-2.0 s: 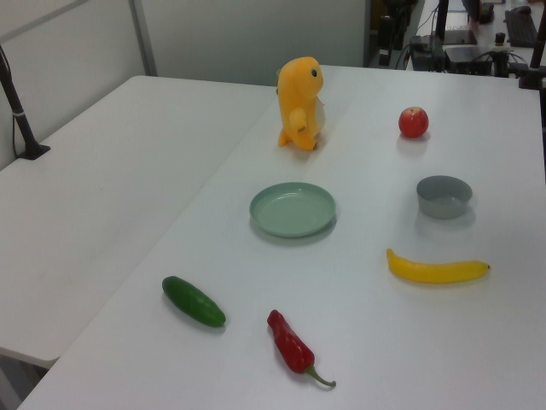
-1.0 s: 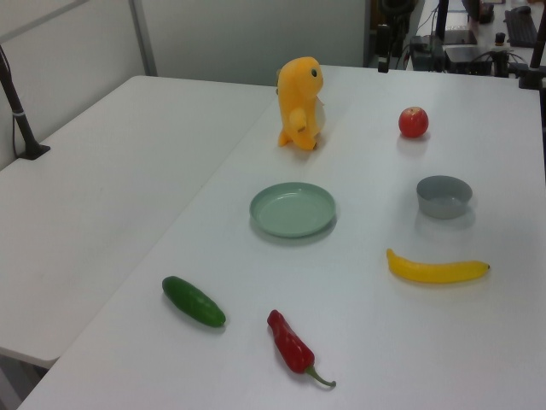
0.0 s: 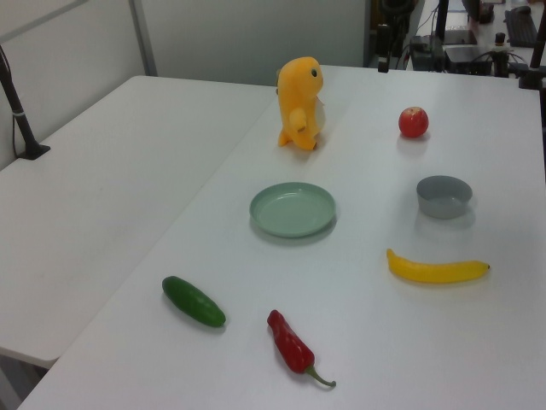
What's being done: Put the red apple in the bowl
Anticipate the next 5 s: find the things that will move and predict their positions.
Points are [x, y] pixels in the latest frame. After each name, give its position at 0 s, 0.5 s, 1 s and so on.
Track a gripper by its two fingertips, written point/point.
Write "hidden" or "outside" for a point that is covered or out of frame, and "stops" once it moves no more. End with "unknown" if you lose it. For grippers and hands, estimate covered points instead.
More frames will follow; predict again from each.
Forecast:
gripper: [396, 58]/[384, 72] [396, 57]/[384, 72] [397, 57]/[384, 72] [397, 56]/[384, 70] [409, 45]/[400, 60] [439, 50]/[435, 66] [436, 87]/[434, 103] [413, 110]/[410, 128] stops

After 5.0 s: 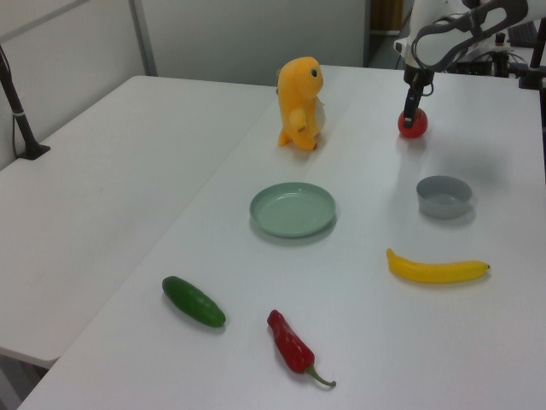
red apple: [413, 123] [415, 103] [415, 85] [422, 77] [435, 82] [452, 108] [458, 140] [451, 169] [448, 181] [450, 193] [441, 190]
gripper: [414, 112]/[408, 126] [415, 95]/[410, 108] [418, 72]/[411, 85] [427, 57]/[419, 70] [429, 72]/[423, 86] [452, 94]/[449, 110] [459, 127]/[457, 144] [447, 158]/[444, 175] [445, 169]/[442, 187] [445, 164]/[442, 186] [435, 148]/[431, 169]

